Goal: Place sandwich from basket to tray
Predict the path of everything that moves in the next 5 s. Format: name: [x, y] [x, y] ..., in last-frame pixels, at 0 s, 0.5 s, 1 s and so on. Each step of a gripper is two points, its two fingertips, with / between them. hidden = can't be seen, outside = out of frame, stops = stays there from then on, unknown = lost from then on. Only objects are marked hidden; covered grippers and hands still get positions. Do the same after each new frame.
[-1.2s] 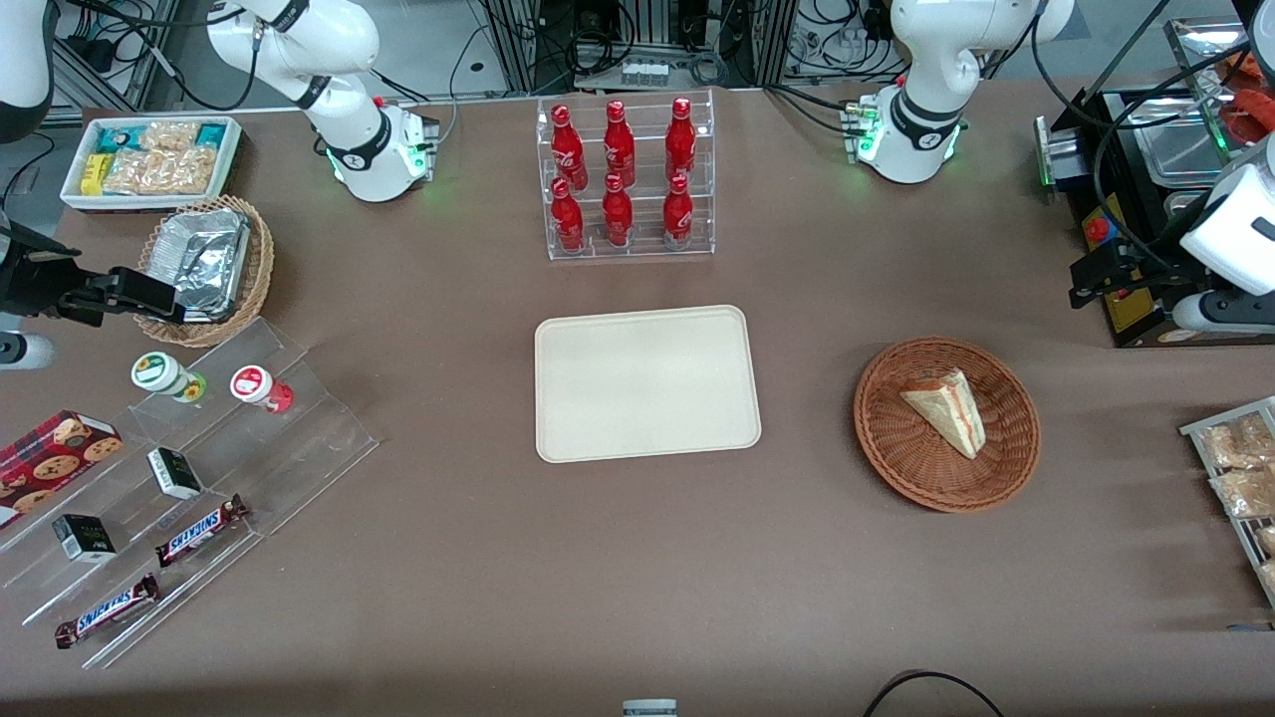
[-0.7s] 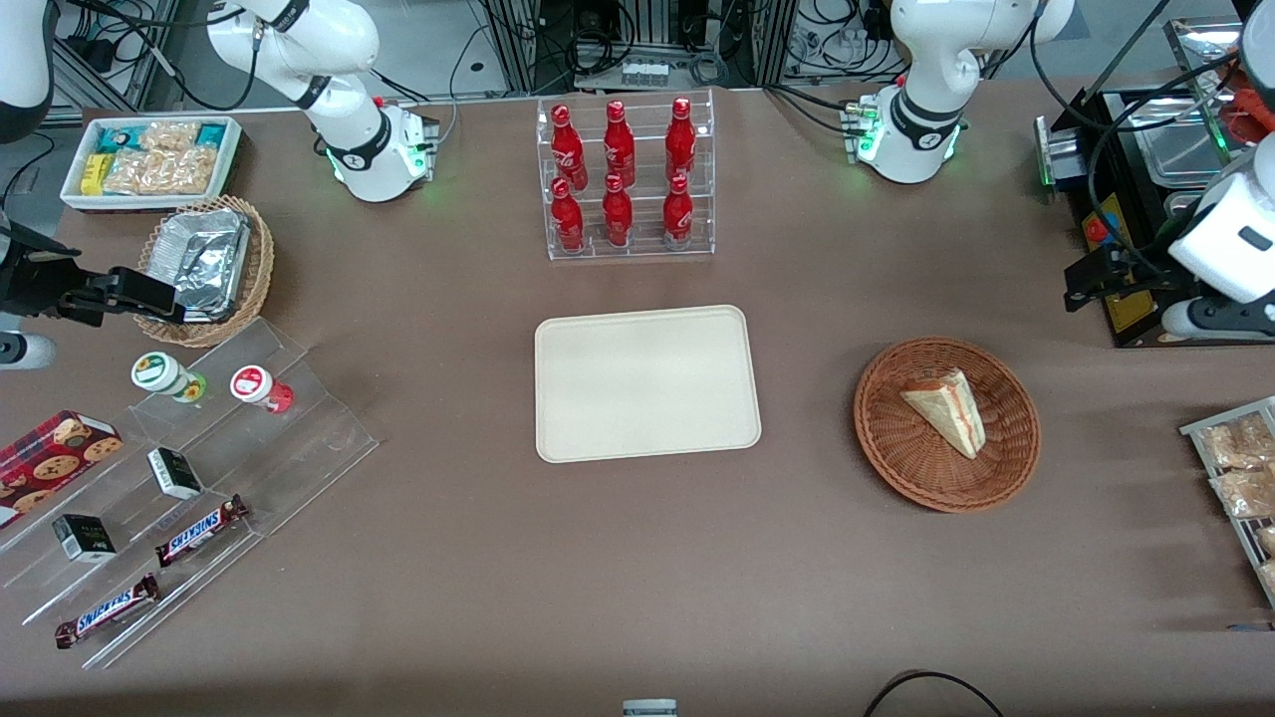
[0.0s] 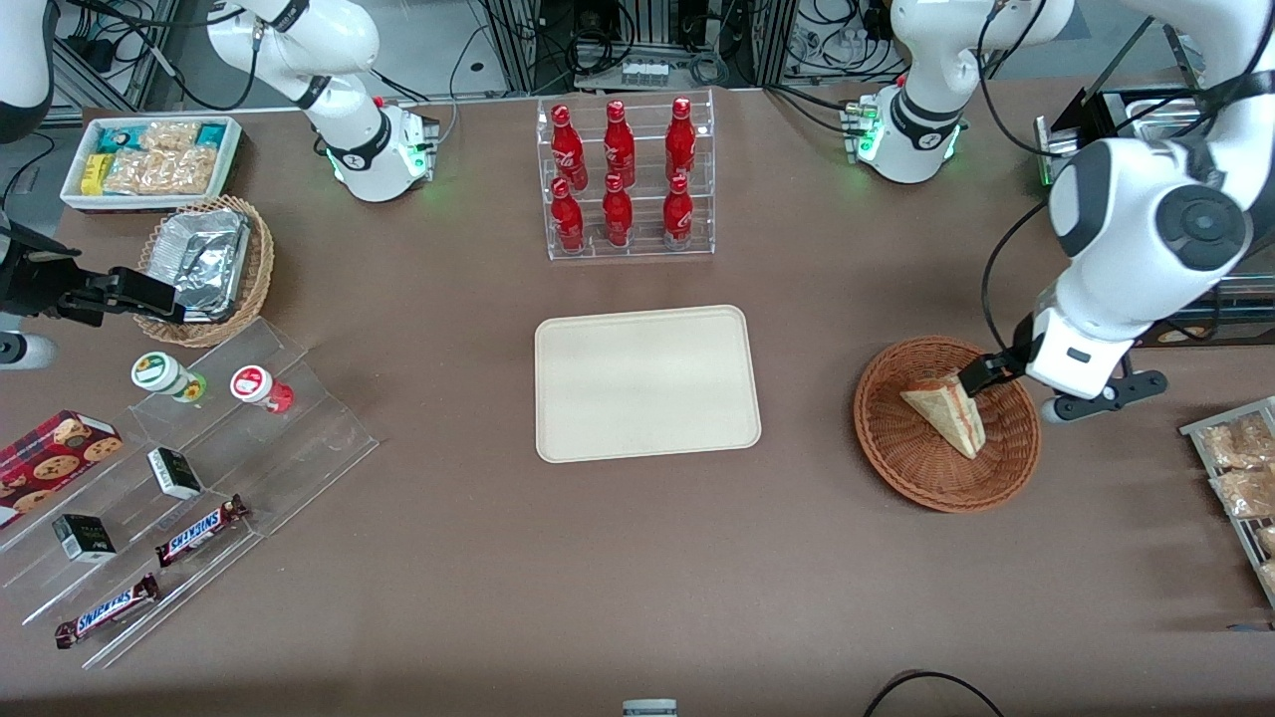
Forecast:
triangular sandwich: [948, 410] [948, 410] [948, 410] [948, 410] [944, 413] [925, 423] [906, 434] [808, 426] [725, 413] [684, 404] [654, 397]
gripper: [971, 390]/[1031, 371] [940, 409]/[988, 382] [932, 414]/[977, 386] [929, 408]/[972, 381] [932, 405]/[963, 385] [947, 407]/[959, 399] [921, 410]/[931, 406] [792, 389]/[803, 387] [716, 376]/[725, 376] [672, 376]/[681, 377] [654, 369]/[663, 370]

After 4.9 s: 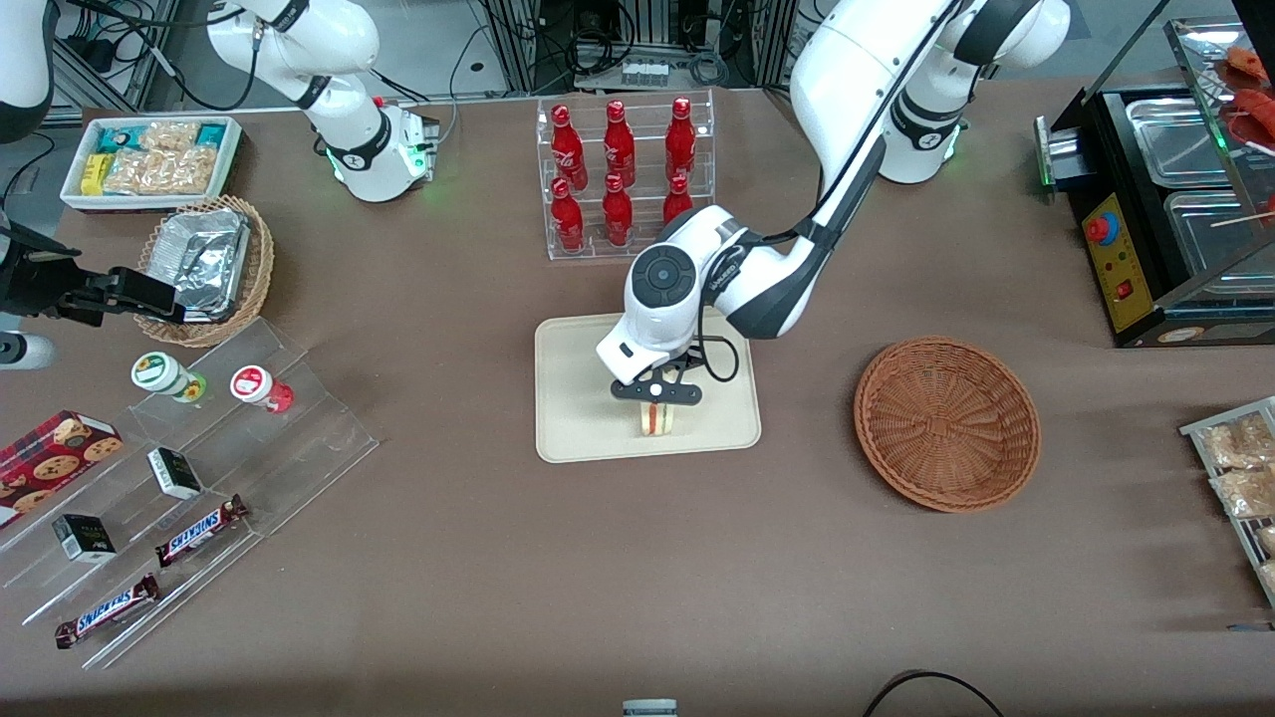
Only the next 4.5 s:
gripper: [656, 370]/[664, 371] [644, 365]/[652, 365] [634, 360]/[655, 360] [616, 358]/[669, 358] [677, 356]/[740, 345] [802, 352]/[870, 334] [945, 328]/[1020, 317] [1028, 305]/[1106, 300] [1024, 306]/[1105, 304] [1039, 307]/[1120, 304]

